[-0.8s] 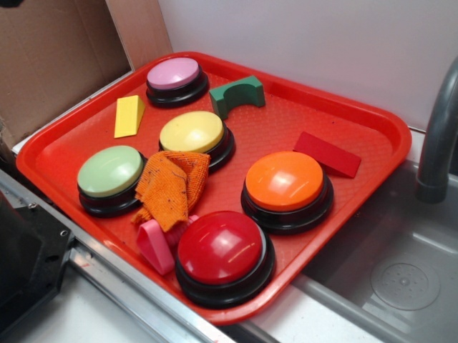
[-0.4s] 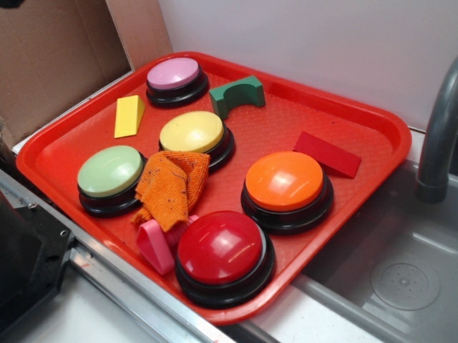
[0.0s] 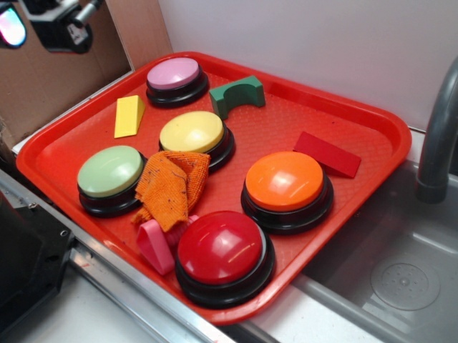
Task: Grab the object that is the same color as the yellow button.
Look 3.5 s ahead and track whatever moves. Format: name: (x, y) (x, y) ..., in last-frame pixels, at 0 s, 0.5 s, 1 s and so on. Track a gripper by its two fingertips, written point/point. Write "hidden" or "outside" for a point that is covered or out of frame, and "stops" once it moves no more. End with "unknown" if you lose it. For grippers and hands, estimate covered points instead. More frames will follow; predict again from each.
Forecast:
yellow wedge block: (129, 116) (129, 116) (129, 116) (130, 116) (129, 115) (130, 99) (132, 73) (134, 52)
robot's right gripper: (25, 45)/(78, 49) (78, 95)/(132, 92) (90, 120)/(140, 113) (99, 123)/(146, 115) (114, 122)/(151, 115) (119, 123)/(148, 117) (125, 99)/(158, 98) (128, 39)/(164, 38)

